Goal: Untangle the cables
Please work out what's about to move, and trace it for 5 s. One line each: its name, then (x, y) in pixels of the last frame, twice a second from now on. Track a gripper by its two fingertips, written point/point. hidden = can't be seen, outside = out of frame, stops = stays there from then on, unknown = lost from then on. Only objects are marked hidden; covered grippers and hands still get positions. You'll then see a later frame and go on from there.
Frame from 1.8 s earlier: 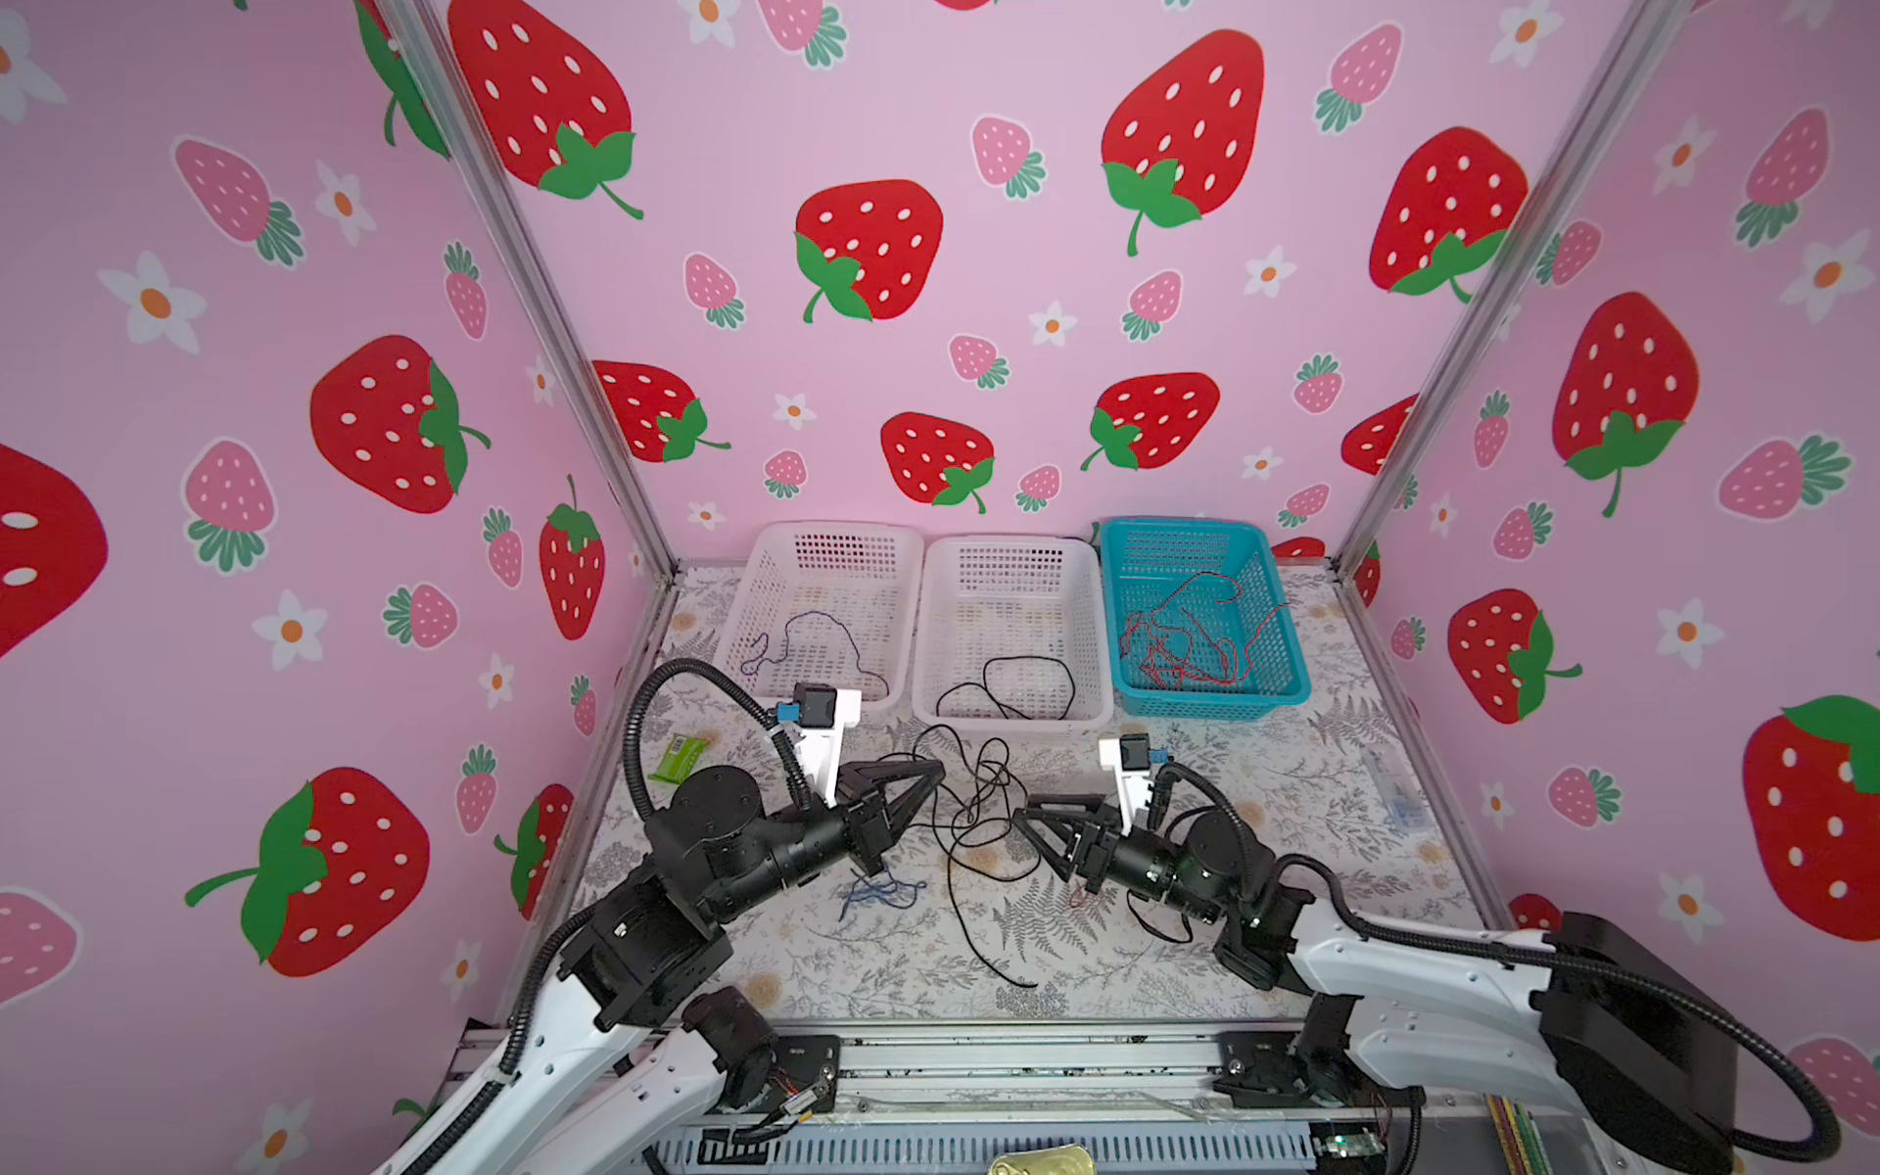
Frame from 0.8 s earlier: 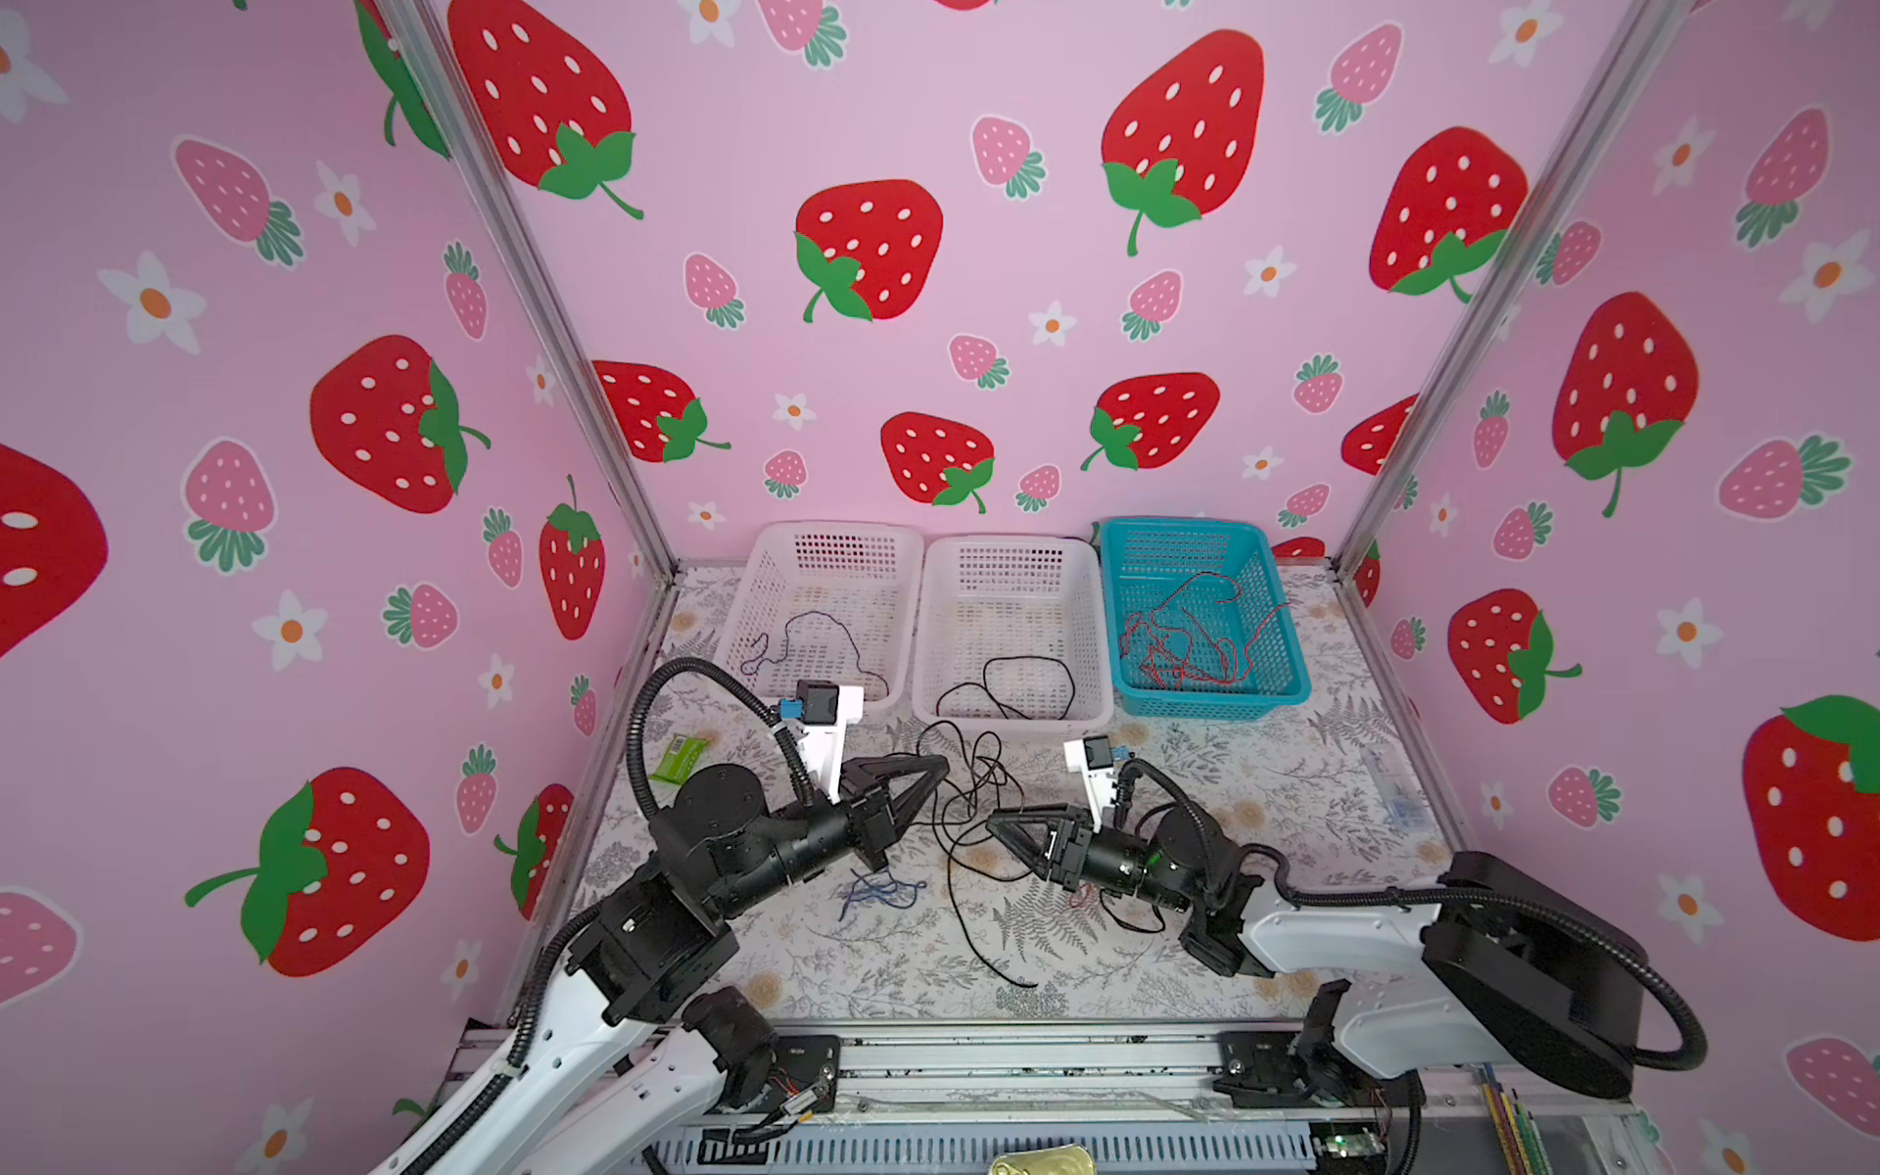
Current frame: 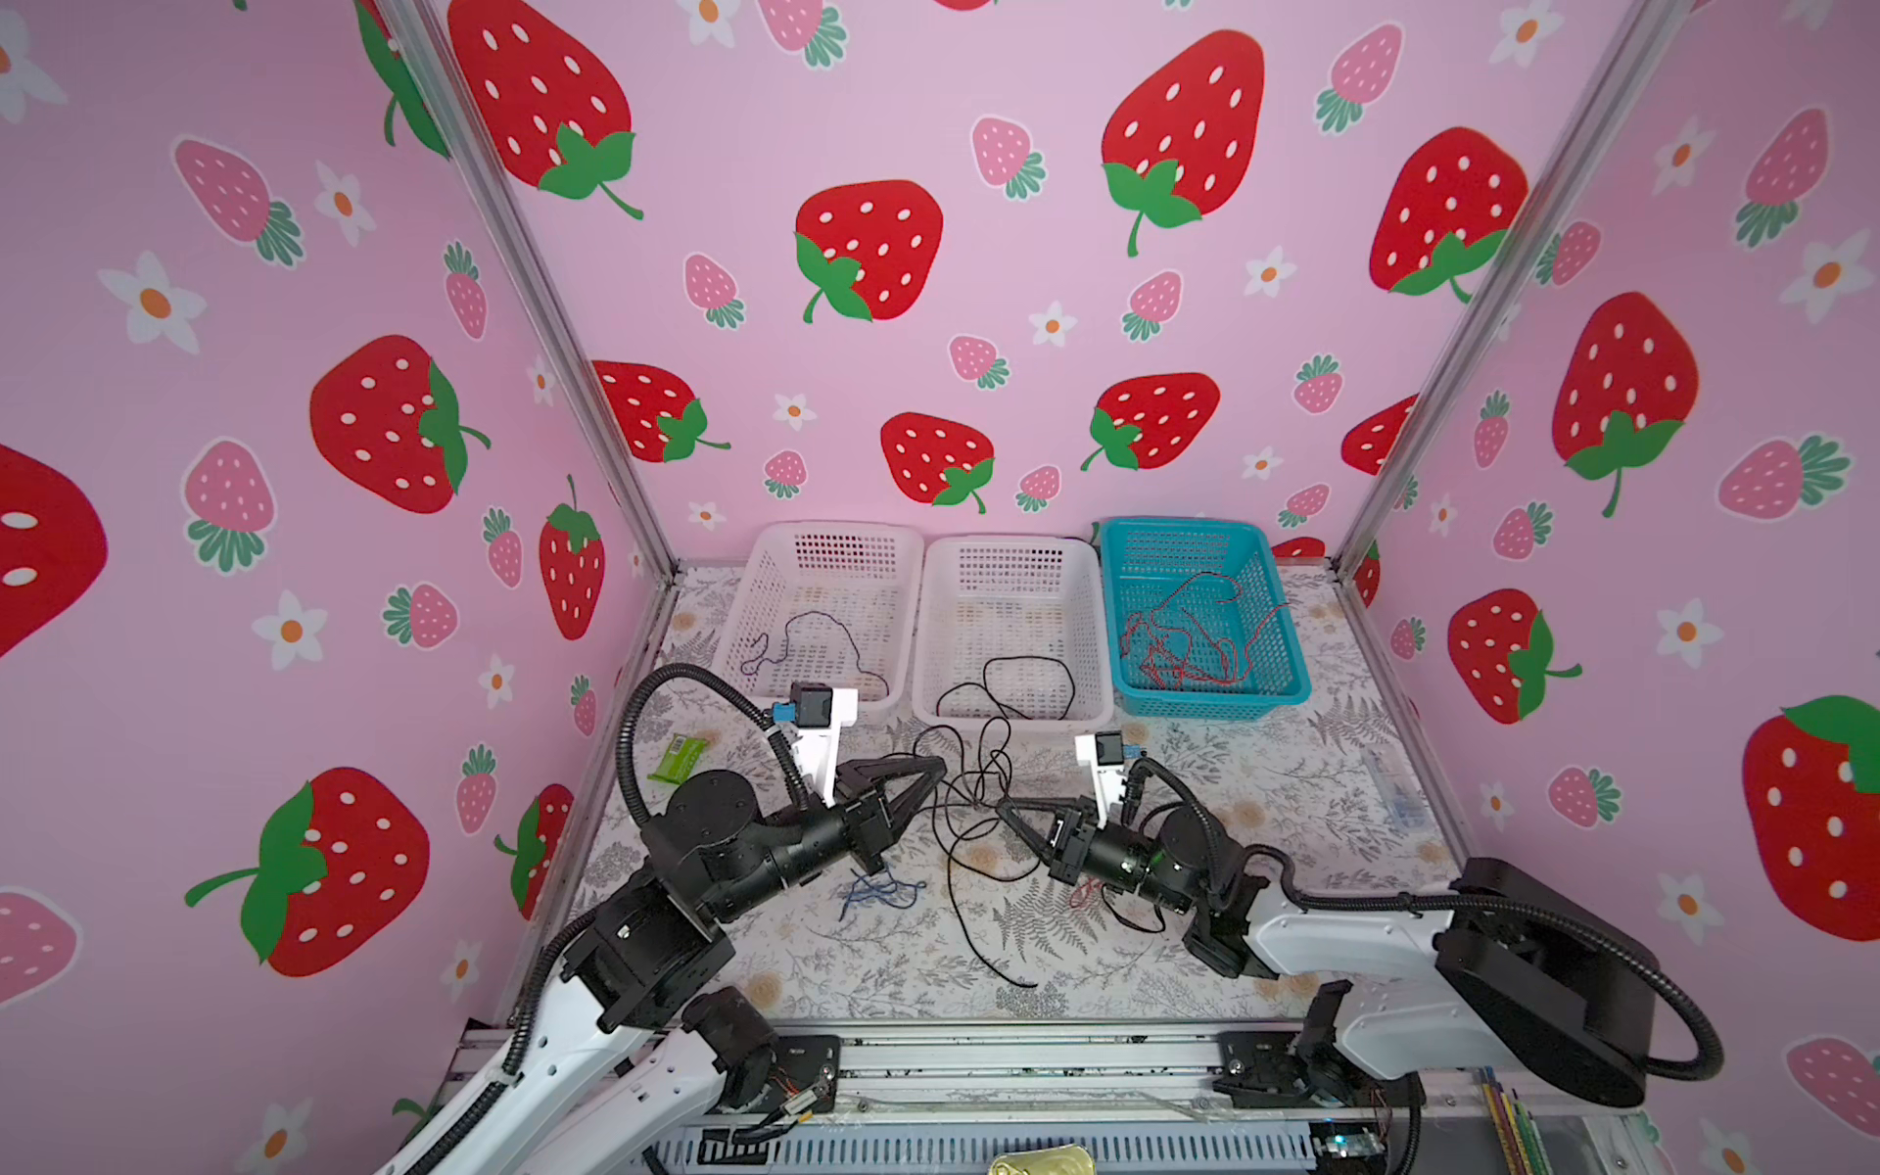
thin black cable: (969, 770) (960, 771) (952, 773) (890, 752) (943, 696) (977, 640) (1006, 638) (1023, 654) stops
robot's left gripper: (939, 762)/(940, 763) (902, 754)/(903, 755) (857, 752)/(858, 753) (850, 715)/(851, 716) (909, 658)/(911, 658) (989, 546)/(991, 547) (1011, 573)/(1011, 574) (1003, 574)/(1026, 583) (944, 531)/(983, 534) (871, 645)/(912, 642) (843, 726)/(885, 725)
robot's right gripper: (1000, 807)/(1000, 807) (1054, 816)/(1054, 816) (1066, 793)/(1066, 793) (1071, 809)/(1093, 811) (1081, 800)/(1107, 797) (1104, 797)/(1133, 793) (1112, 801)/(1141, 796) (1111, 826)/(1146, 826) (1097, 862)/(1134, 864) (1093, 862)/(1120, 865) (1099, 866)/(1105, 867)

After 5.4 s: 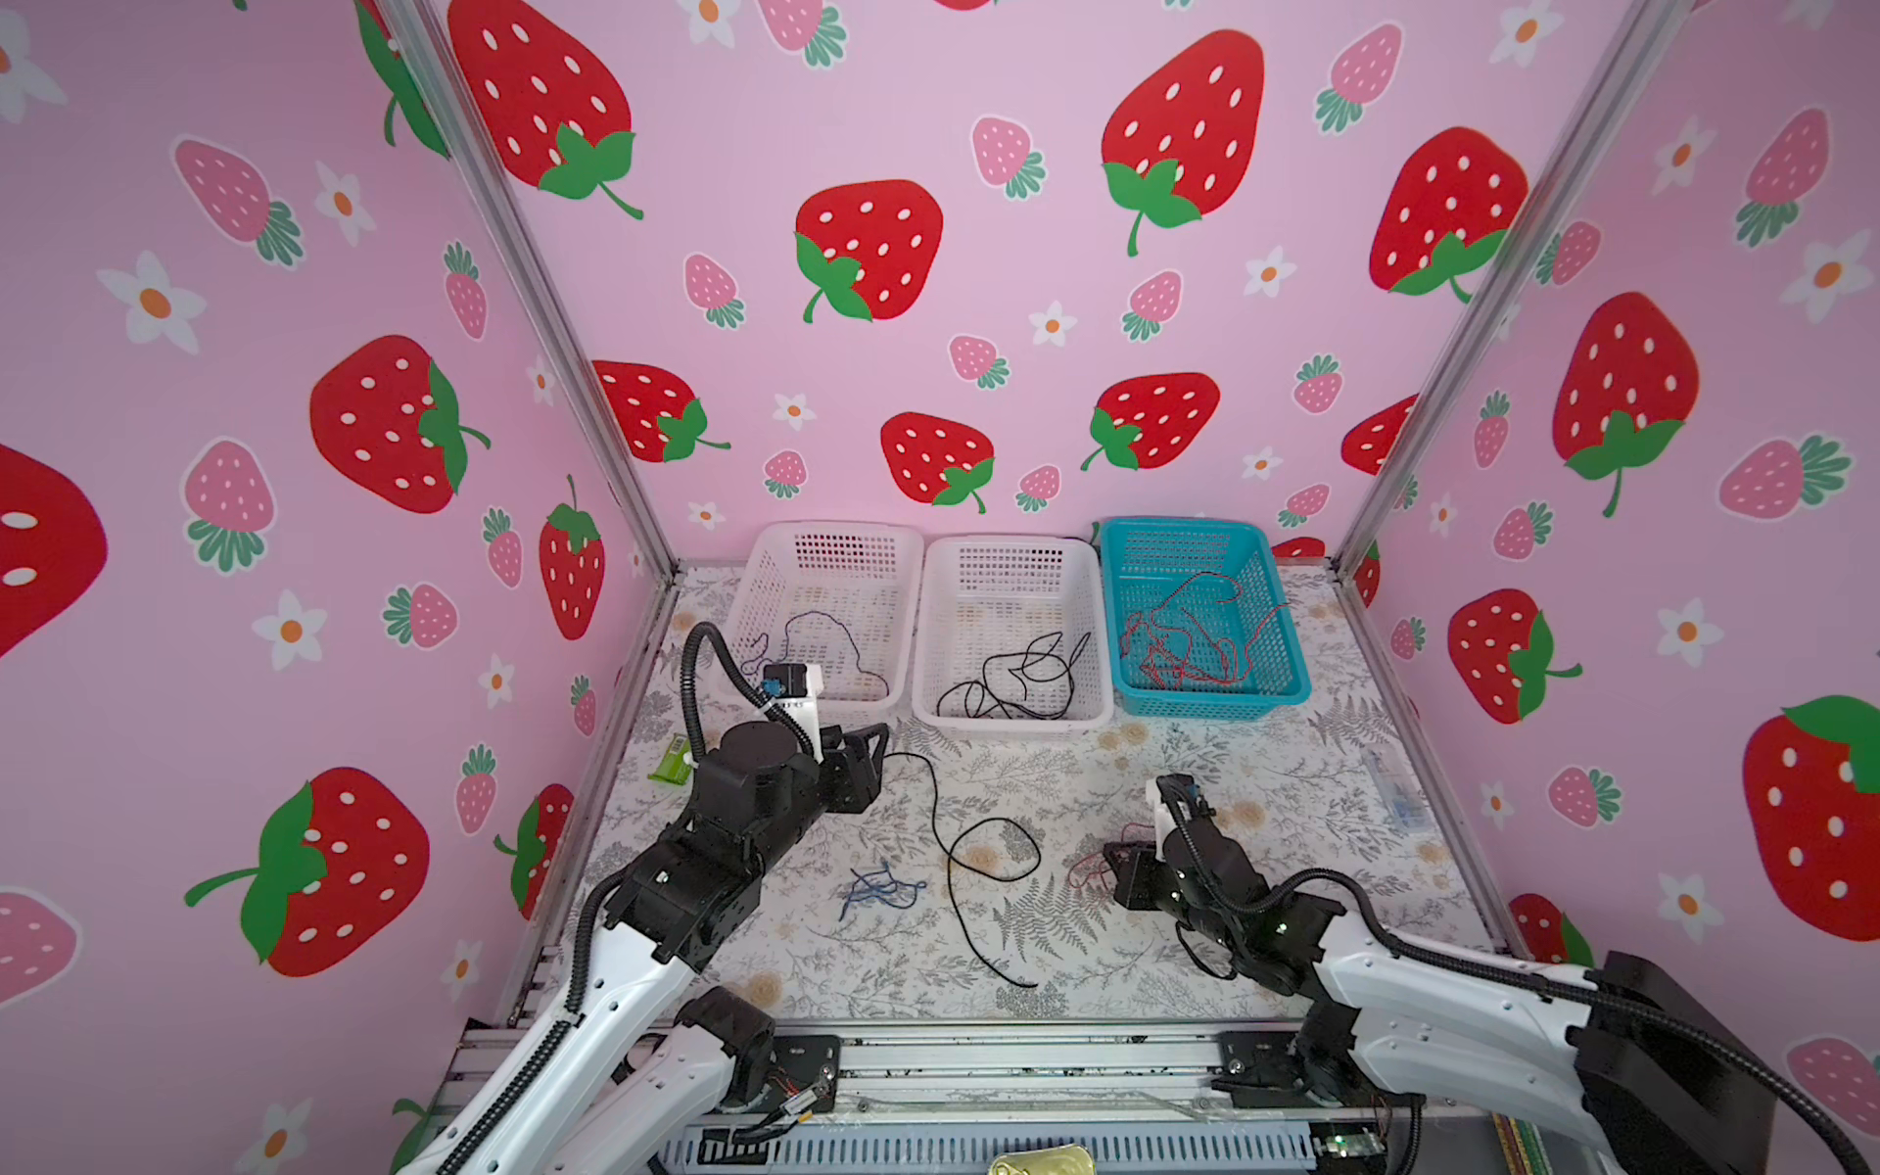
red cable: (1101, 867) (1116, 825) (1128, 752) (1178, 661) (1200, 633) (1188, 632) stops
robot's left gripper: (841, 728)/(882, 728) (841, 731)/(882, 731) (846, 733)/(886, 733) (849, 733)/(889, 733) (852, 732)/(892, 733) (856, 734)/(895, 734) (854, 733)/(893, 733) (855, 733)/(893, 733) (840, 793)/(878, 781) (839, 893)/(870, 875) (848, 882)/(875, 868)
robot's right gripper: (1106, 850)/(1109, 850) (1118, 807)/(1120, 807) (1139, 733)/(1141, 733) (1204, 633)/(1205, 633) (1263, 625)/(1265, 626) (1253, 639)/(1255, 639) (1226, 635)/(1231, 637) (1207, 574)/(1245, 586) (1117, 672)/(1167, 672) (1112, 734)/(1175, 726) (1106, 737)/(1169, 727)

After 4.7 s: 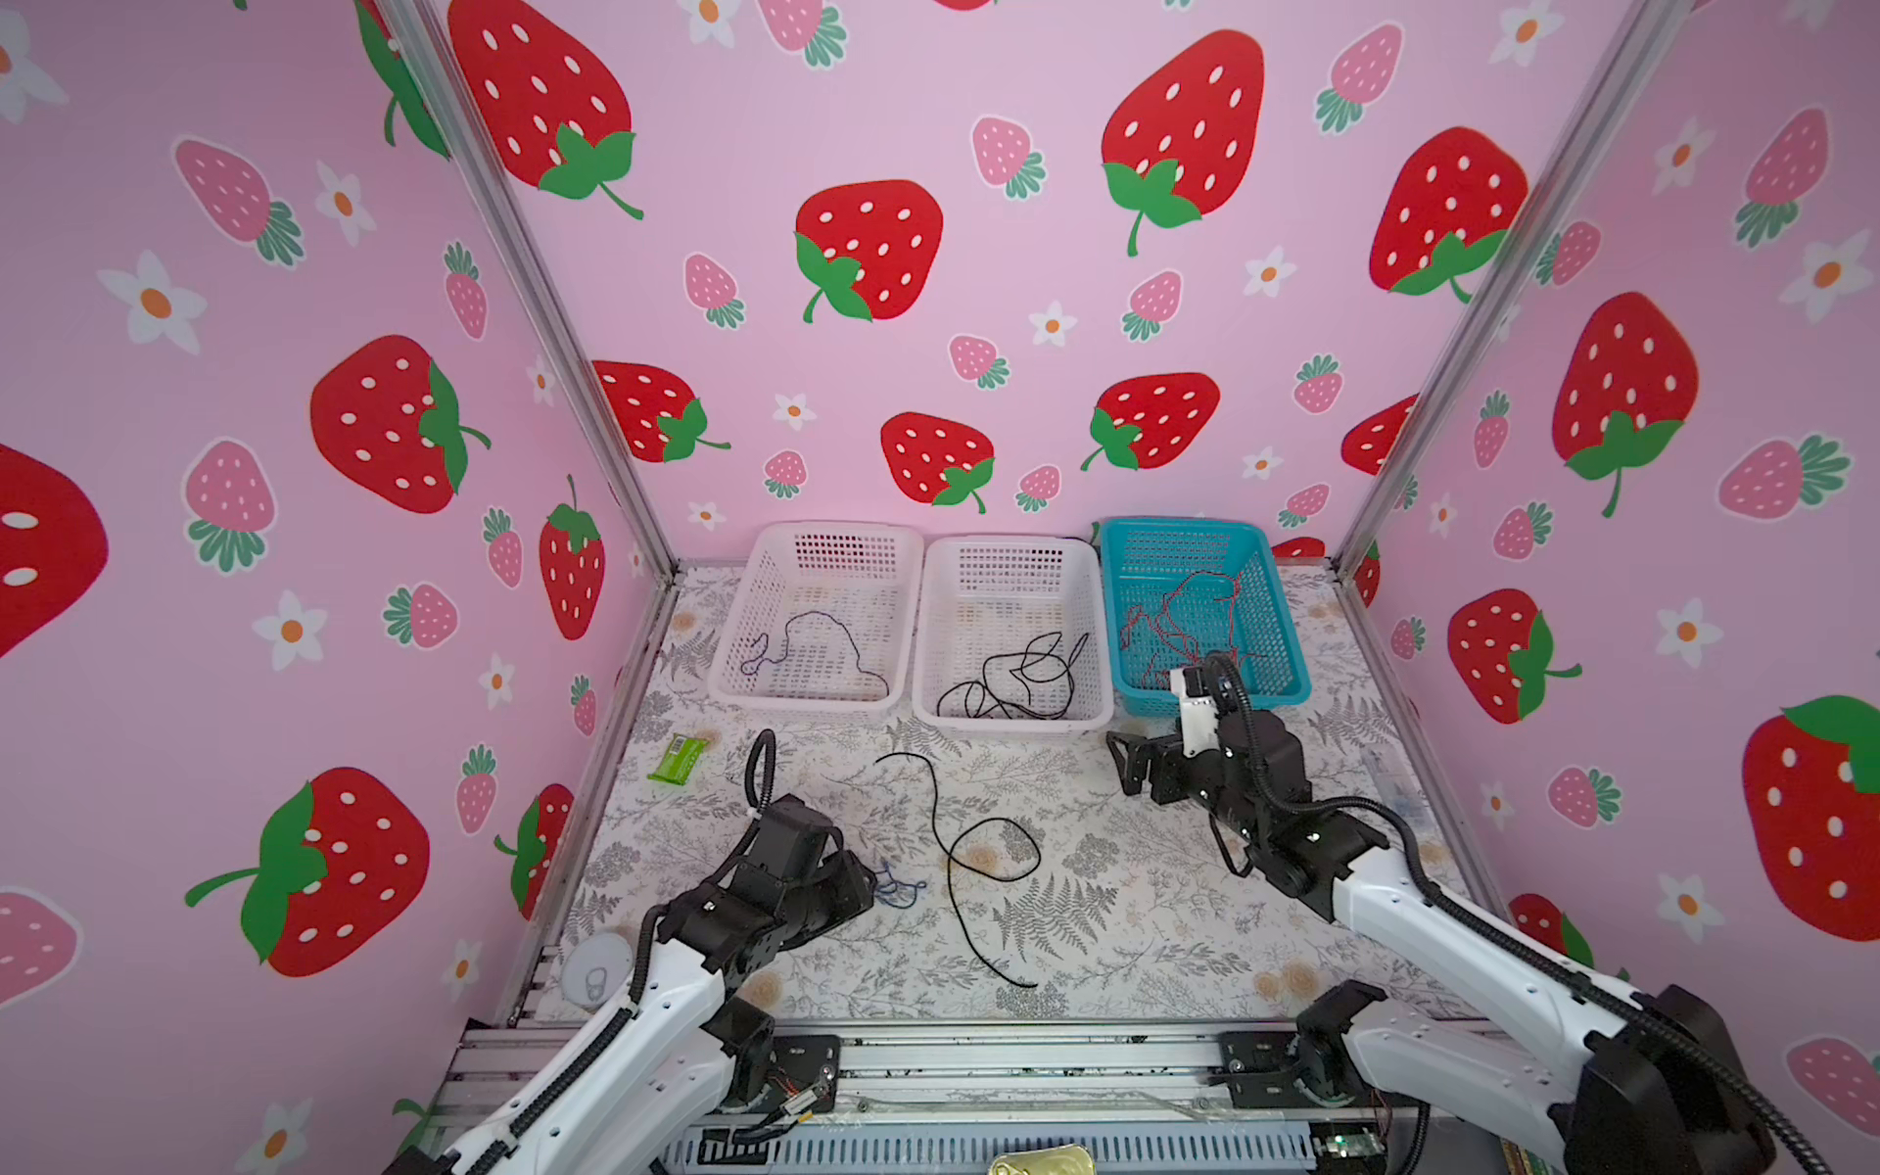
blue cable: (878, 890) (878, 887) (882, 875) (884, 875) (900, 877) (906, 878) (908, 878) (908, 877) (908, 876) (899, 729) (865, 624)
robot's left gripper: (843, 893)/(872, 877) (852, 874)/(876, 863) (854, 859)/(874, 850) (861, 861)/(876, 855) (893, 854)/(907, 850) (892, 817)/(921, 818) (891, 871)/(916, 877) (890, 881)/(905, 885) (894, 881)/(896, 882) (882, 753)/(883, 753) (857, 641)/(859, 641)
robot's right gripper: (1109, 735)/(1172, 726) (1104, 738)/(1167, 726) (1099, 742)/(1161, 728) (1083, 756)/(1143, 735) (1031, 810)/(1084, 775) (1011, 835)/(1061, 794) (1026, 829)/(1077, 788) (1030, 832)/(1082, 792) (1034, 837)/(1085, 798) (1052, 822)/(1108, 789) (1068, 807)/(1127, 779)

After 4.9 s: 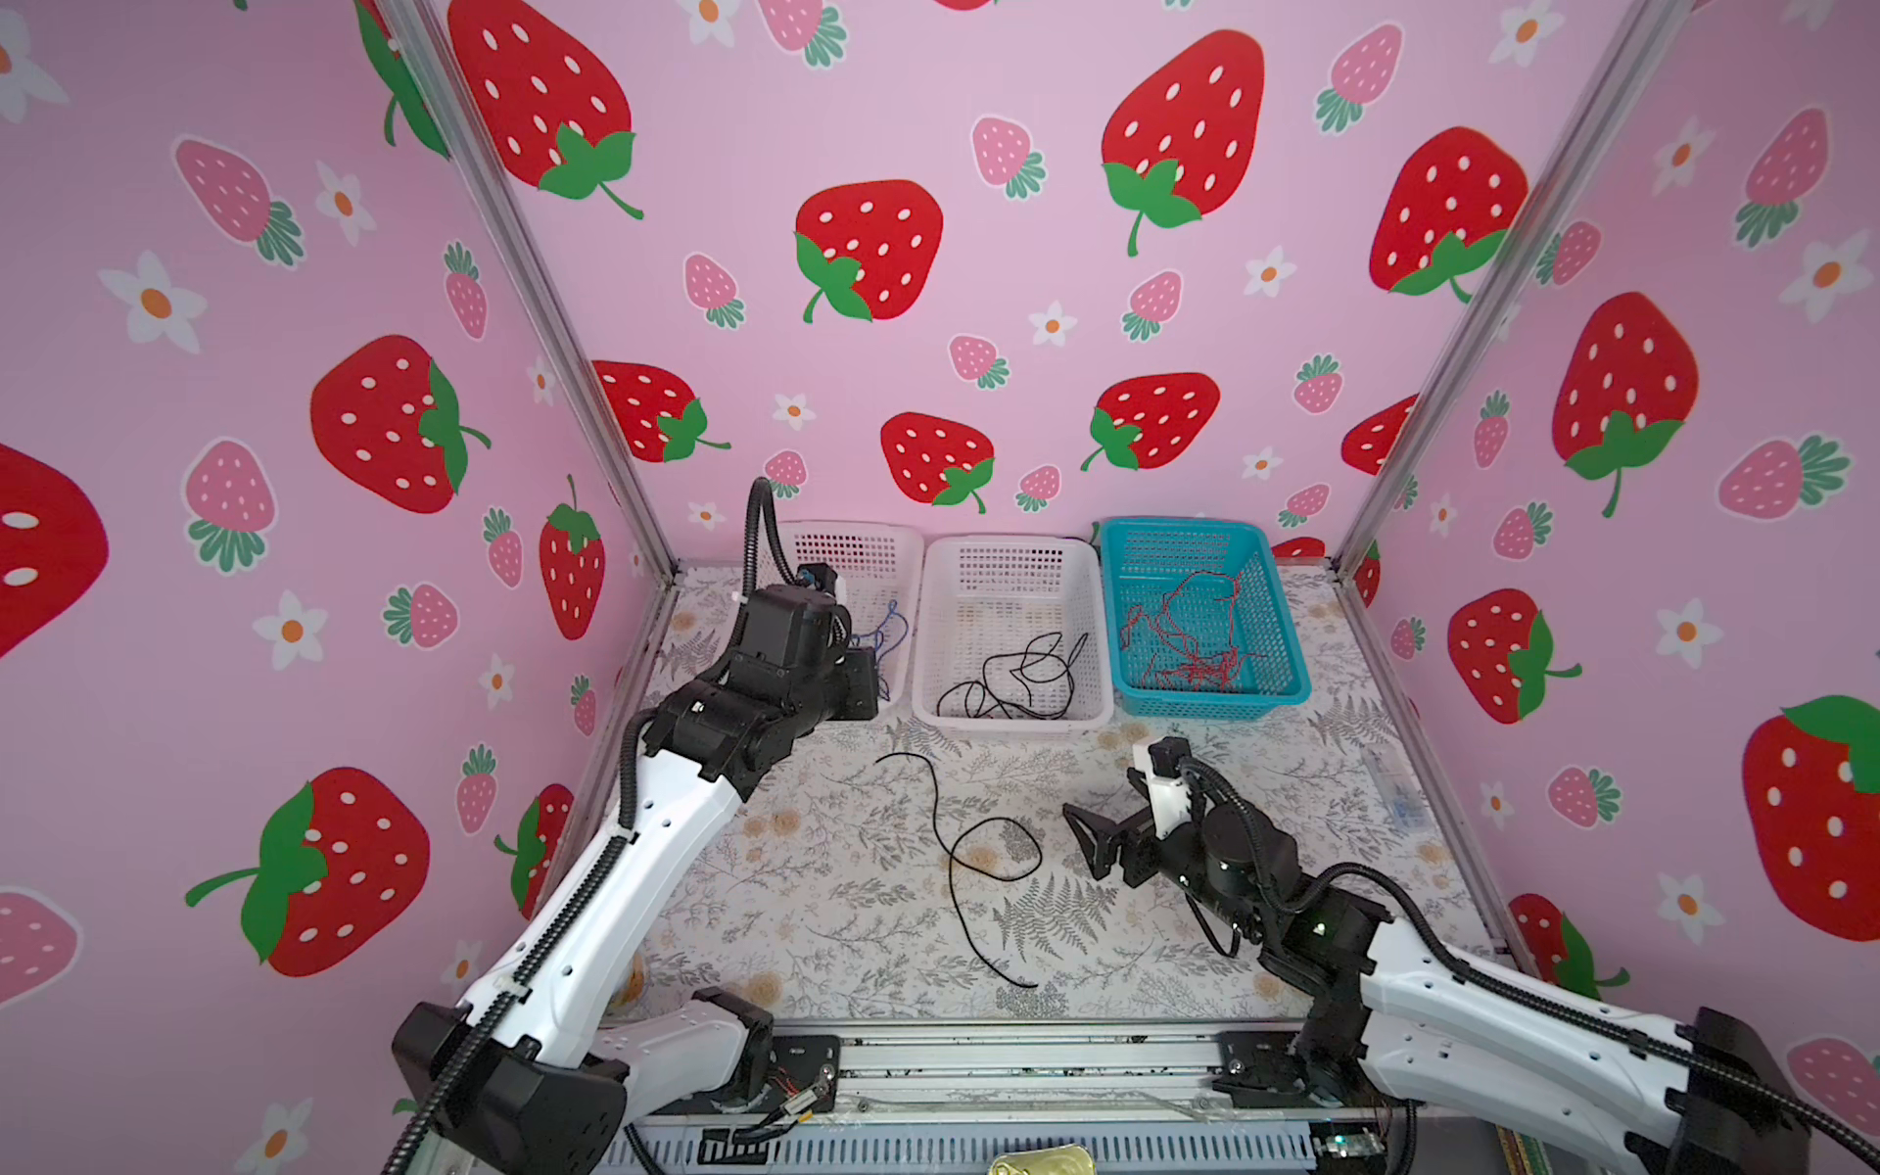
blue cable: (873, 637) (846, 588) (843, 606) (846, 634) (843, 652) stops
robot's left gripper: (859, 666)/(861, 666) (833, 607)/(835, 607) (846, 616)/(848, 616) (838, 634)/(840, 633) (818, 603)/(843, 595) (783, 652)/(826, 632) (748, 746)/(821, 720) stops
robot's right gripper: (1067, 805)/(1126, 777) (1071, 807)/(1129, 780) (1065, 816)/(1121, 789) (1059, 826)/(1114, 798) (1040, 848)/(1096, 819) (1020, 861)/(1077, 830) (981, 876)/(1036, 835) (963, 890)/(1017, 847) (970, 886)/(1010, 853) (979, 879)/(1001, 859) (986, 870)/(986, 869)

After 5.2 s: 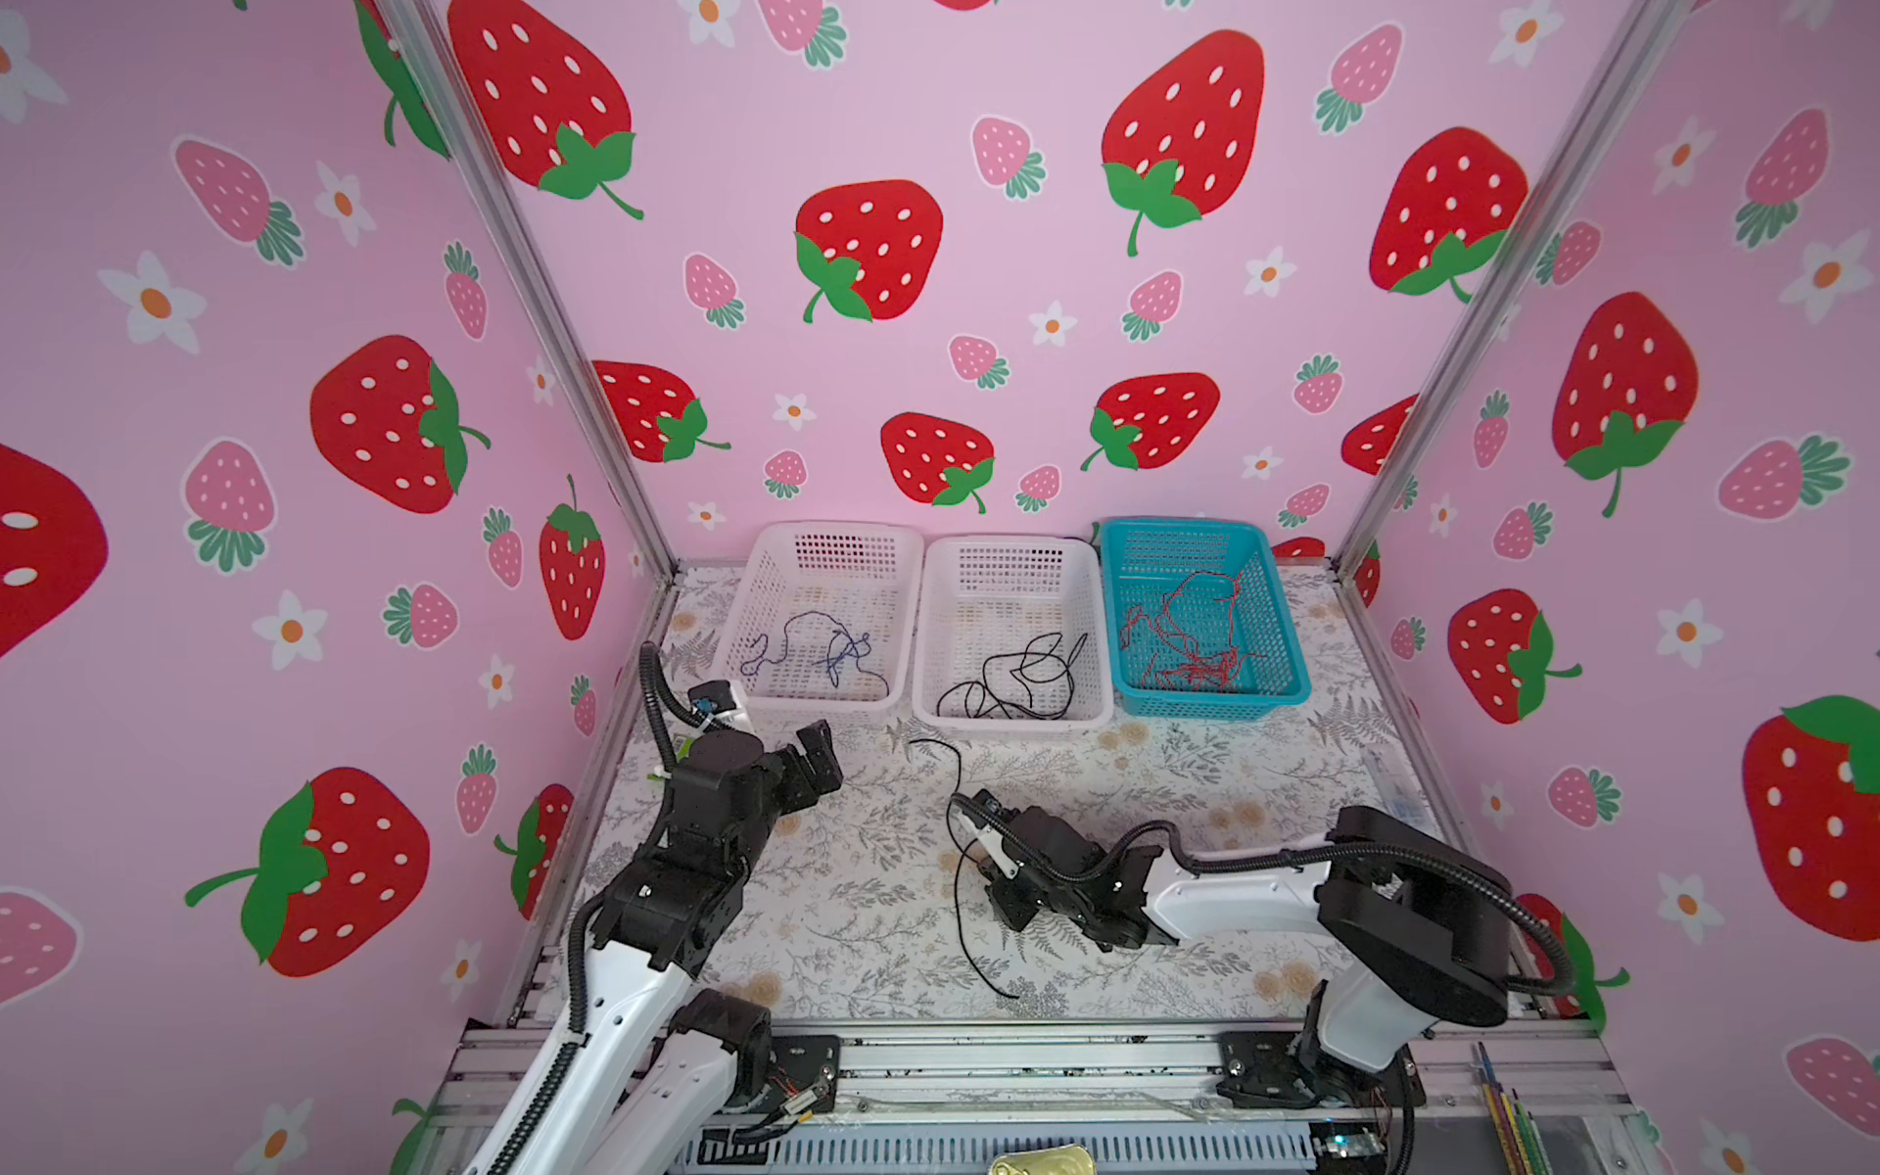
long black cable: (978, 861) (989, 836) (1014, 765) (1044, 674) (1064, 566) (1055, 528) (1037, 571) (1032, 612) (1029, 639) (1025, 656) (1022, 658)
robot's right gripper: (982, 869)/(983, 868) (987, 822)/(988, 821) (1020, 749)/(1021, 748) (1057, 653)/(1058, 652) (1061, 538)/(1063, 538) (1046, 474)/(1048, 473) (1029, 501)/(1031, 501) (1018, 557)/(1019, 557) (1018, 584)/(1021, 584) (1011, 604)/(1025, 601) (1033, 570)/(1073, 558)

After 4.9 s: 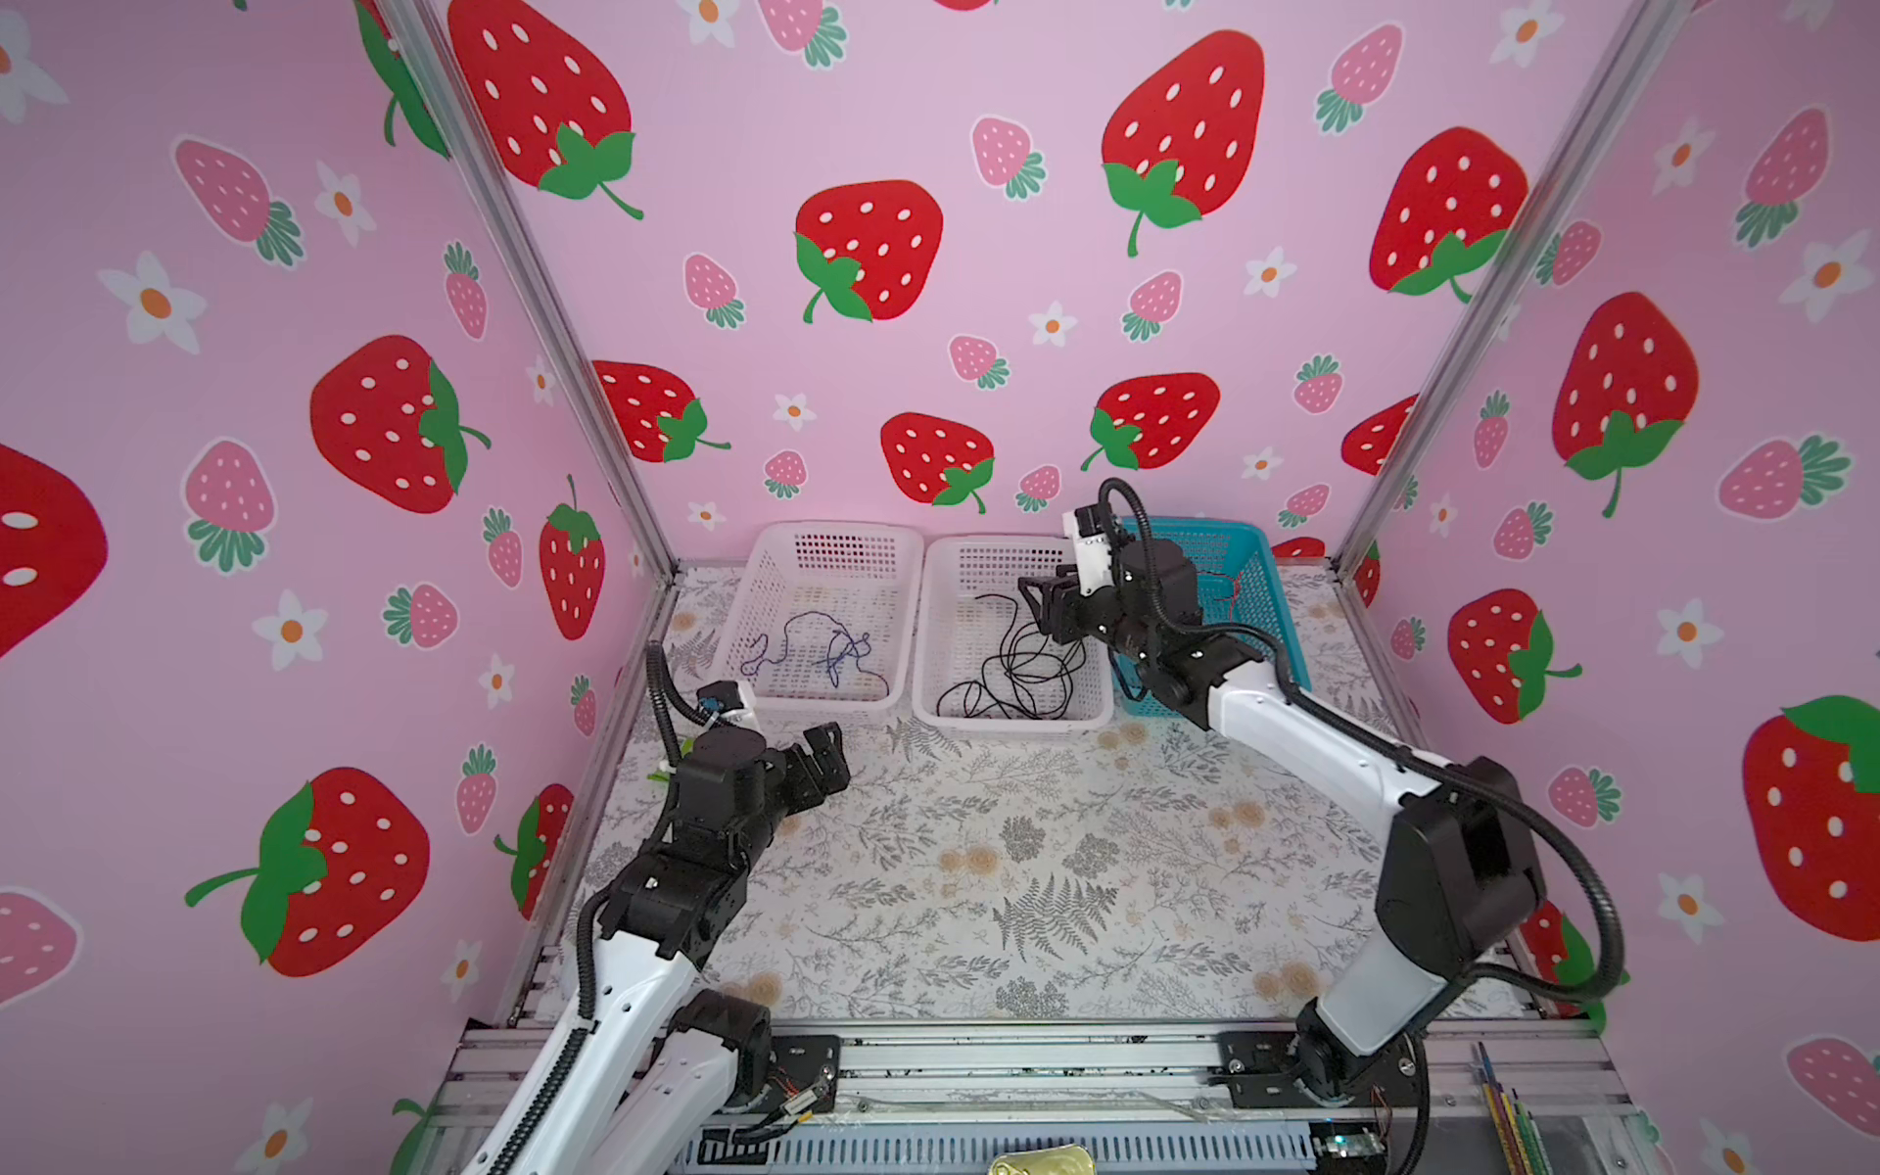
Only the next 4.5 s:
robot's left gripper: (763, 753)/(832, 727) (762, 754)/(831, 727) (761, 754)/(830, 727) (760, 753)/(829, 726) (761, 758)/(830, 731) (763, 758)/(831, 732) (727, 770)/(803, 748) (693, 772)/(770, 753) (713, 761)/(784, 749) (716, 738)/(785, 725)
robot's right gripper: (1020, 581)/(1055, 572) (1088, 606)/(1149, 590) (1191, 671)/(1273, 678) (1263, 716)/(1343, 742) (1273, 728)/(1350, 751) (1255, 718)/(1330, 733) stops

